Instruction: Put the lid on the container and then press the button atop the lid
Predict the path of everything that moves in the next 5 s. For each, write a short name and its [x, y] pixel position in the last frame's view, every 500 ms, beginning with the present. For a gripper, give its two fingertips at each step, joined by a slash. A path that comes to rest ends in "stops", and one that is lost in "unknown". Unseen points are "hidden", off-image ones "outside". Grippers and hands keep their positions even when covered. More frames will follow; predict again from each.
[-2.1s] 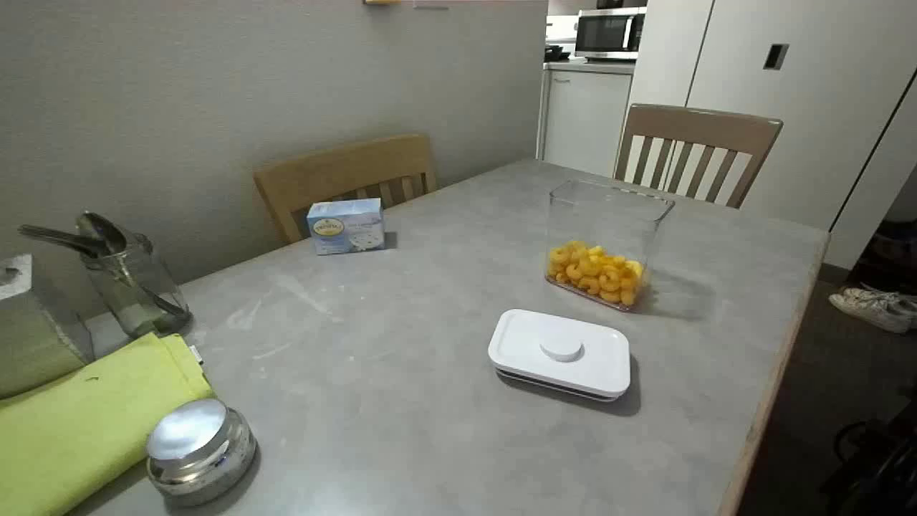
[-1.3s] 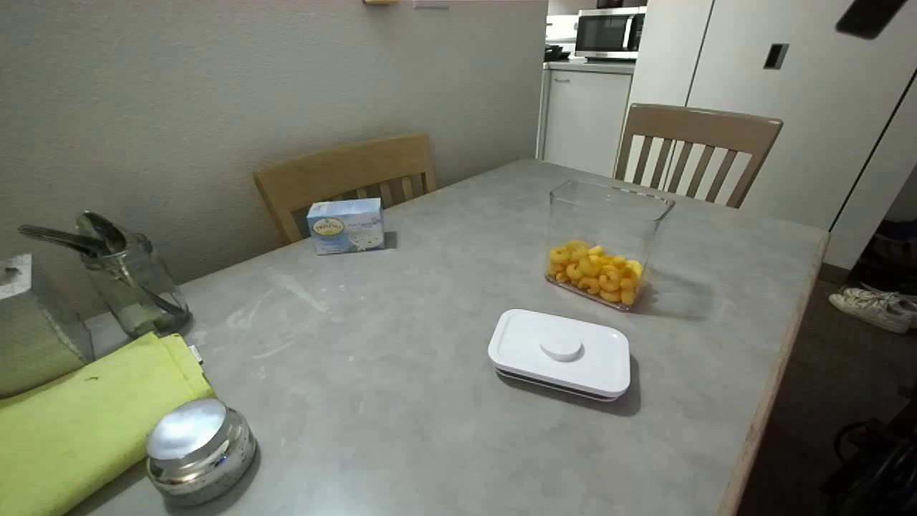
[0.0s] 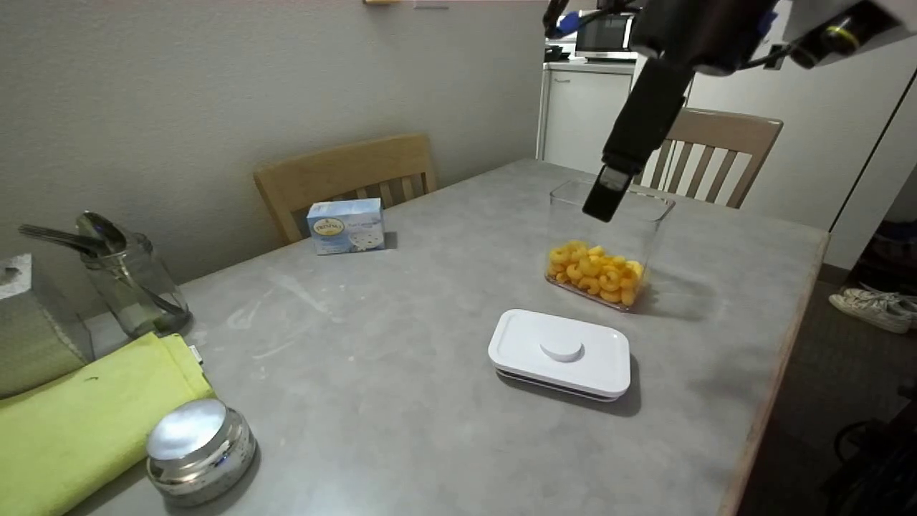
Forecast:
gripper: [607, 194]/[596, 214] [607, 227]/[596, 249] [605, 228]/[594, 252] [606, 261]/[595, 294] [561, 276]/[551, 314] [540, 276]/[534, 316] [550, 296]/[541, 338] [551, 305]/[536, 345] [553, 319]/[536, 359] [555, 328]/[535, 368] [564, 331]/[545, 371]

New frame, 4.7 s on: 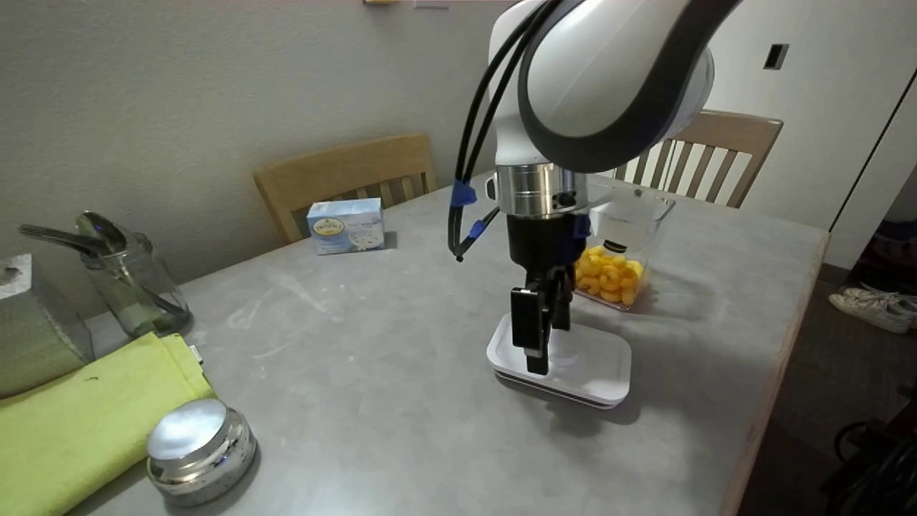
white push-button lid: [560, 361] [560, 361] [562, 360] [562, 361] [562, 361] [557, 347] [553, 333] [548, 317] [536, 274] [537, 233] [540, 200]
gripper: [557, 329]/[538, 368] [564, 331]/[546, 371] [558, 330]/[541, 368] [552, 332]/[538, 363] [552, 329]/[539, 359] [552, 329]/[541, 353] [550, 324]/[539, 345] [538, 292]/[526, 311] [529, 250]/[516, 266] [533, 211]/[517, 224] [544, 176]/[521, 187]

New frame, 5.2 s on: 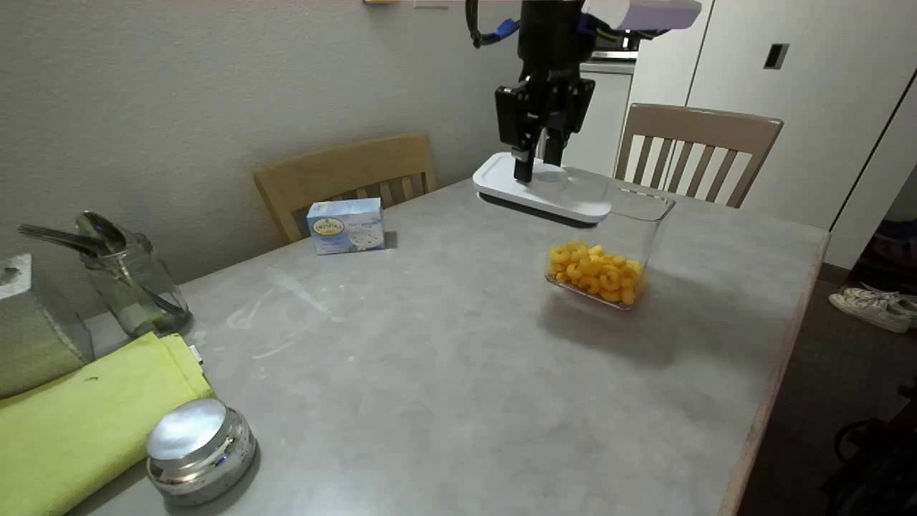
white push-button lid: [542, 191] [559, 168] [577, 170] [596, 173] [612, 177] [610, 184] [608, 191] [606, 197] stops
gripper: [547, 169]/[523, 178] [563, 149]/[535, 154] [586, 142]/[557, 146] [602, 148]/[576, 153] [617, 163]/[592, 168] [619, 170]/[596, 176] [614, 174]/[591, 178] [610, 183]/[586, 185] [611, 185]/[587, 187] [615, 183]/[583, 186] [616, 179]/[580, 182]

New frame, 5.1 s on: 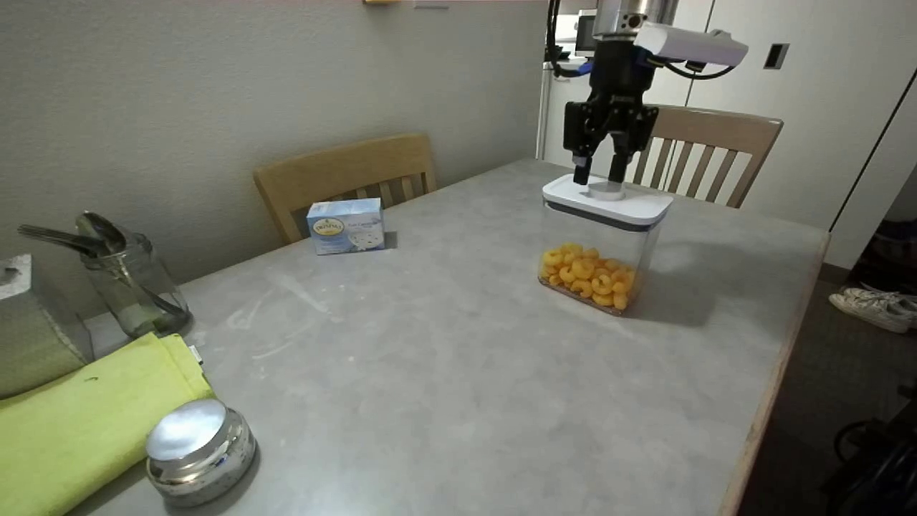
gripper: [614, 181]/[581, 183] [601, 179]/[591, 180] [596, 175]/[595, 175] [591, 184]/[591, 184] [591, 188]/[591, 188] [592, 187]/[591, 187] [598, 189]/[597, 189] [600, 193]/[600, 193] stops

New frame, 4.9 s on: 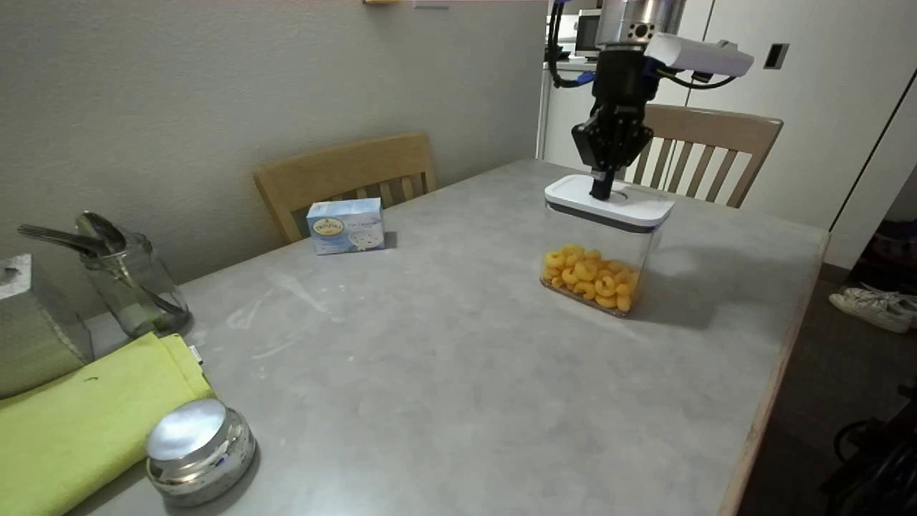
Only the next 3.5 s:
gripper: [600, 197]/[599, 197] [598, 193]/[597, 193] [593, 184]/[592, 184] [590, 161]/[590, 161] [590, 151]/[586, 151] [601, 144]/[576, 146] [610, 136]/[569, 139] [611, 136]/[570, 140]

